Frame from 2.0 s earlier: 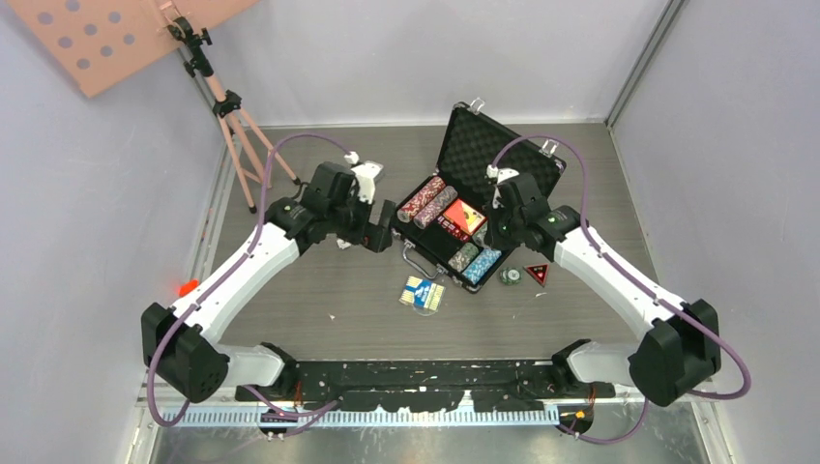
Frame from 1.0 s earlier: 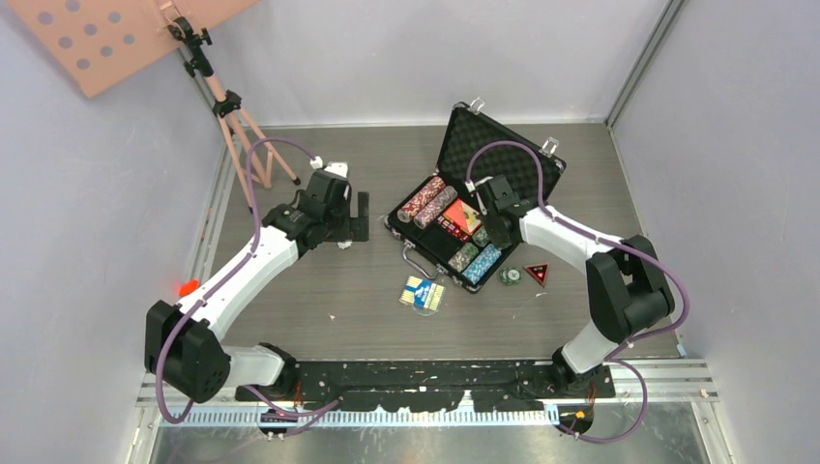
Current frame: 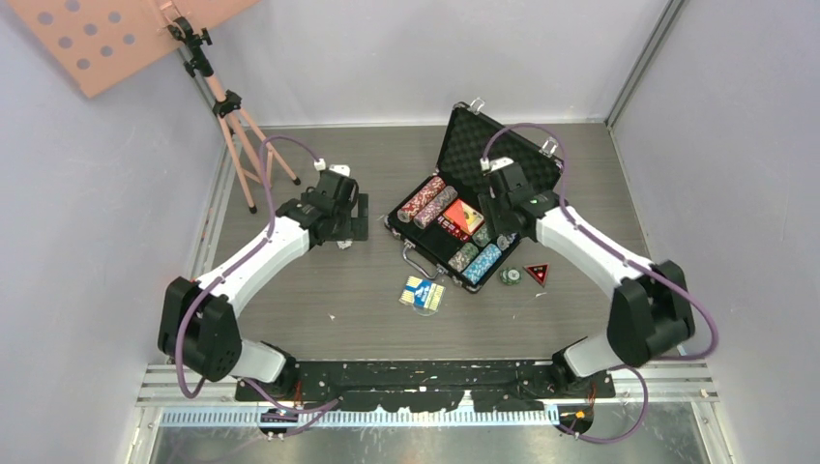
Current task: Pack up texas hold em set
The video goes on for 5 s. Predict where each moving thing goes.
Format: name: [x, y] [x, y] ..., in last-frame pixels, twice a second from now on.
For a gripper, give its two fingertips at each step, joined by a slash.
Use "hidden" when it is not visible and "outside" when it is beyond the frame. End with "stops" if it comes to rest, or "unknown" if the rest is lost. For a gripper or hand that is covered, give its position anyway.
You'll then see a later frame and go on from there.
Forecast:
robot's left gripper: [321, 231]/[360, 231] [330, 239]/[358, 239] [334, 242]/[359, 242] [337, 242]/[349, 241] [331, 232]/[343, 231] [331, 242]/[358, 241] [337, 244]/[351, 244] [331, 236]/[341, 236] [324, 233]/[356, 234] [342, 241]/[363, 243] [342, 239]/[355, 240]
robot's right gripper: [494, 228]/[515, 222] [492, 235]/[519, 234] [489, 241]/[516, 240] [488, 242]/[514, 241] [487, 243]/[513, 243] [485, 243]/[511, 243] stops

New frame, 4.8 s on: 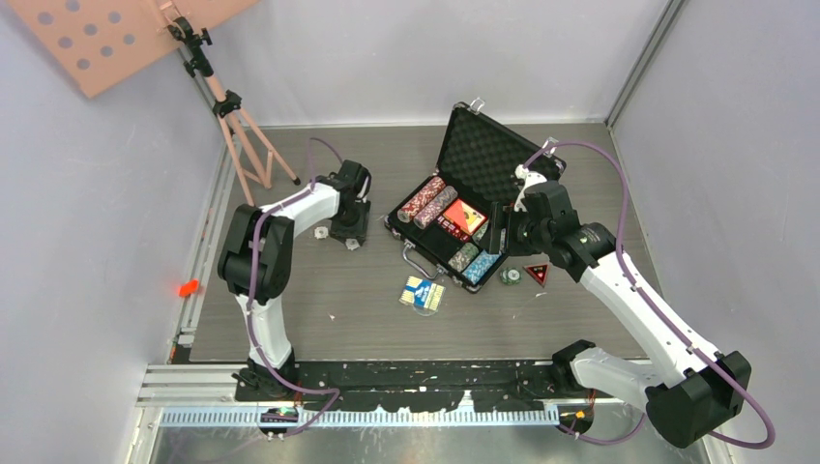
white poker chip: [352, 244] [331, 234] [321, 233] [320, 235] [319, 235] [321, 235] [348, 243] [390, 251] [398, 254] [404, 257] [409, 259]
white poker chip: [320, 232] [319, 232] [315, 230] [320, 233] [319, 233] [321, 233] [348, 242] [390, 251] [398, 254] [404, 257] [409, 259]
robot's left gripper: [346, 241]/[359, 242] [320, 229]/[333, 229] [311, 230]/[324, 228] [310, 235]/[335, 231] [313, 233]/[328, 231] [317, 232]/[331, 231] [346, 240]/[359, 242] [388, 245]/[400, 250] [403, 251]/[414, 258] [410, 253]/[419, 262] [413, 253]/[422, 262]
robot's right gripper: [481, 243]/[507, 242] [481, 243]/[506, 242] [479, 242]/[504, 242] [479, 240]/[504, 240] [479, 240]/[504, 240] [478, 240]/[503, 240] [472, 245]/[494, 248] [445, 246]/[457, 257] [435, 238]/[441, 251] [423, 250]/[429, 261] [418, 248]/[424, 258]

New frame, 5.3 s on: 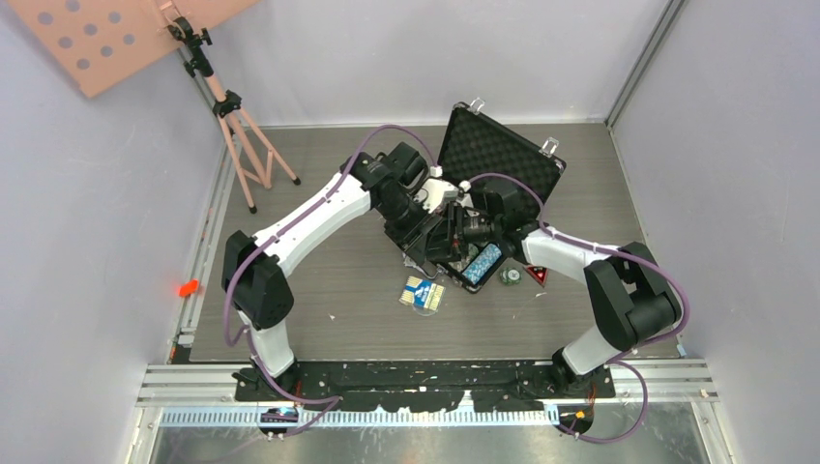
white poker chip: [410, 259] [410, 258] [441, 250] hidden hidden hidden hidden hidden hidden hidden hidden
white poker chip: [410, 259] [410, 258] [441, 250] hidden hidden hidden hidden hidden hidden hidden hidden
robot's left gripper: [415, 254]/[423, 263] [417, 253]/[426, 262] [396, 244]/[421, 266] [355, 240]/[389, 255] [355, 242]/[389, 257] [357, 243]/[390, 258] [360, 245]/[393, 260] [363, 245]/[395, 260] stops
robot's right gripper: [415, 248]/[419, 257] [416, 256]/[418, 259] [441, 248]/[442, 249] [502, 233]/[503, 233] [504, 240]/[505, 240] [499, 238]/[504, 236] [501, 238]/[512, 234] [501, 241]/[517, 236] [504, 242]/[522, 237] [501, 245]/[524, 238] [503, 243]/[534, 234]

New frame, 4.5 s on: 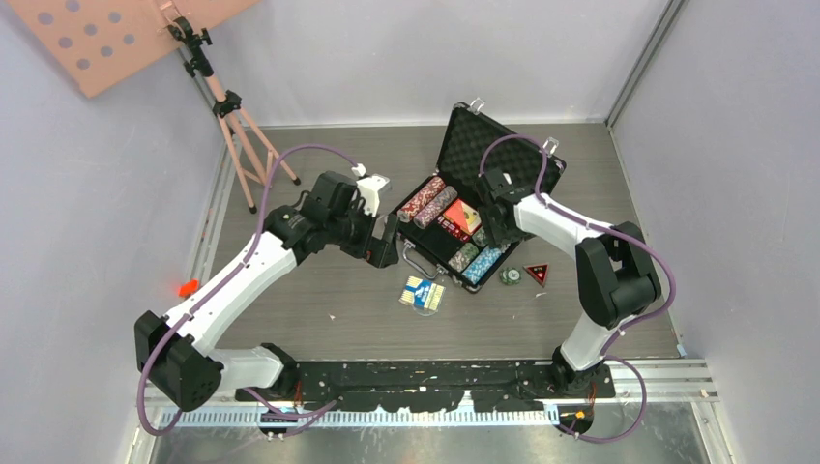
robot's left gripper: [367, 243]/[398, 259] [368, 244]/[399, 260] [368, 245]/[399, 260] [368, 246]/[399, 261] [368, 247]/[399, 262] [368, 246]/[400, 260] [370, 234]/[402, 238] [395, 270]/[430, 280] [344, 263]/[380, 260] [340, 273]/[374, 269] [342, 274]/[376, 271]
robot's right gripper: [501, 245]/[524, 238] [503, 243]/[534, 234] [505, 238]/[537, 230] [498, 238]/[531, 231] [505, 240]/[537, 231] [502, 239]/[534, 232] [507, 226]/[547, 228] [500, 241]/[536, 247] [444, 295]/[480, 286] [410, 310]/[444, 296] [408, 310]/[439, 297]

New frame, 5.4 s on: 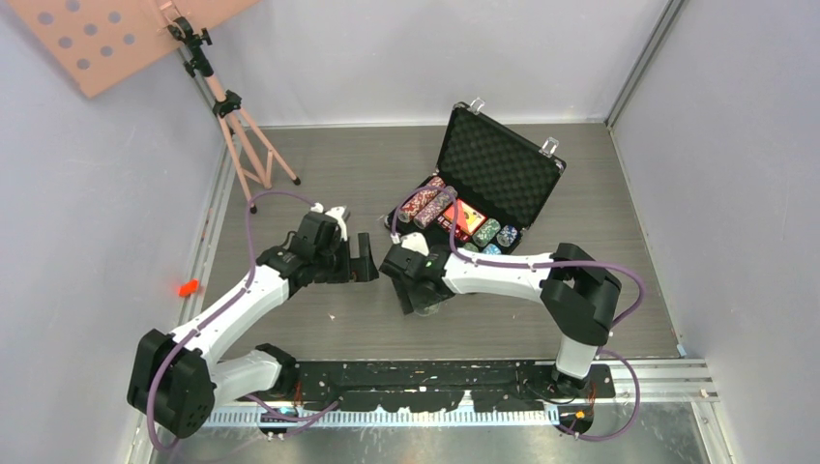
clear round dealer button: [424, 306] [439, 274] [468, 234] [474, 219] stops
robot's left gripper: [343, 275]/[377, 273] [350, 280]/[383, 278] [384, 291]/[417, 303] [404, 292]/[438, 307] [402, 285]/[437, 300] [394, 302]/[429, 285] [405, 310]/[427, 278] [409, 314]/[429, 283] stops
robot's right gripper: [412, 306]/[437, 297] [423, 272]/[449, 268] [473, 223]/[500, 225] [470, 212]/[506, 215] [473, 213]/[509, 217] [478, 228]/[514, 232] [482, 227]/[517, 231] [479, 231]/[513, 235] stops

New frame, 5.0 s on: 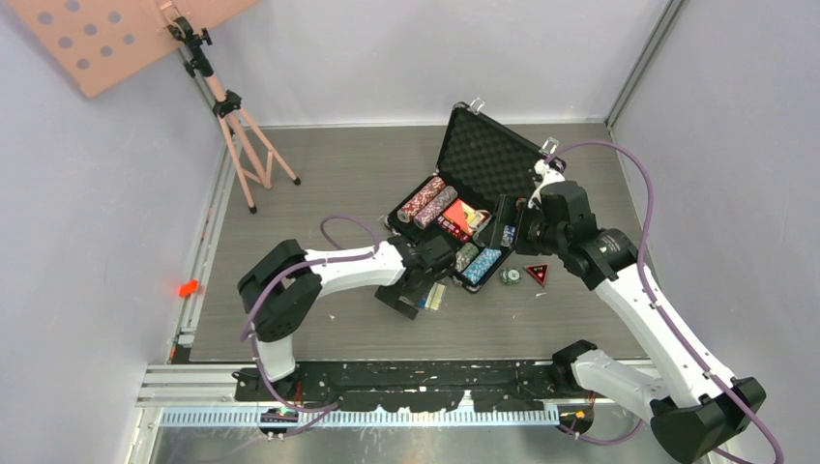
blue and yellow card deck: [422, 294] [416, 297] [409, 277] [426, 226] [432, 229] [436, 234] [438, 236] stops
robot's left gripper: [415, 309]/[433, 277] [411, 309]/[424, 287] [402, 288]/[413, 263] [420, 236]/[430, 212] [428, 236]/[441, 215] [429, 244]/[443, 223] [430, 247]/[449, 221] [409, 238]/[434, 210] [348, 224]/[373, 200] [336, 232]/[363, 212] [335, 236]/[363, 218]
robot's right gripper: [481, 235]/[516, 239] [483, 236]/[518, 240] [487, 239]/[522, 244] [492, 233]/[529, 238] [499, 234]/[536, 240] [500, 233]/[537, 240] [499, 232]/[537, 240] [491, 234]/[528, 240] [453, 229]/[462, 230] [424, 217]/[424, 217] [418, 222]/[419, 222]

